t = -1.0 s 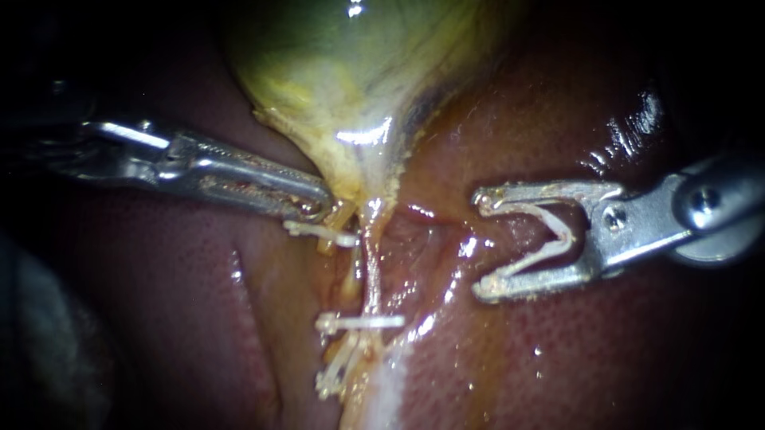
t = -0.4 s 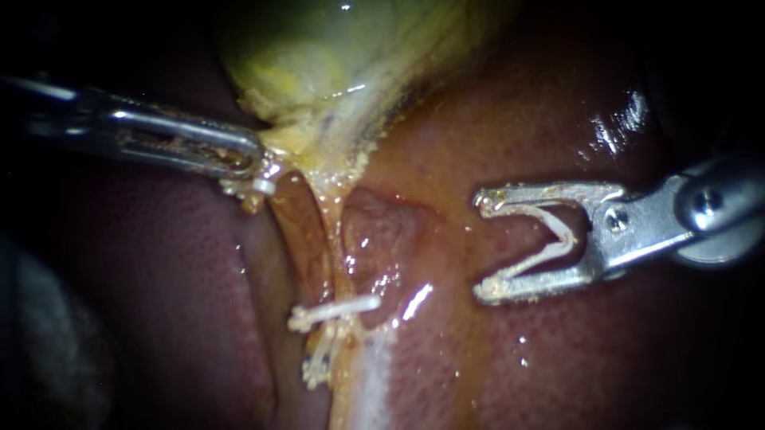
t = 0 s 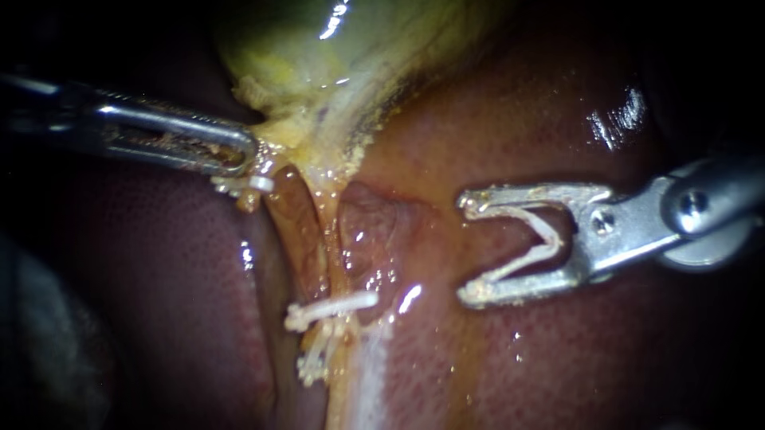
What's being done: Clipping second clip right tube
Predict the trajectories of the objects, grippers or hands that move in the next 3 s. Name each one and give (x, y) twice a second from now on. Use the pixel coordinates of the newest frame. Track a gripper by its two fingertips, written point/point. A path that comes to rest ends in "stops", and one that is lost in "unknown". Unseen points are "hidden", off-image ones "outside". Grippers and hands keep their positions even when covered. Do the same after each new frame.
white V-shaped surgical clip: (516, 245) (453, 257) (371, 260) (348, 282) (326, 304) (314, 312) (308, 309)
closed white surgical clip: (331, 308) (332, 309) (332, 312) (327, 316) (321, 320) (318, 325) (316, 331)
right gripper: (459, 203)/(461, 295) (406, 221)/(398, 305) (339, 222)/(317, 297) (309, 250)/(294, 323) (279, 277)/(271, 349) (263, 296)/(260, 347) (258, 309)/(258, 325)

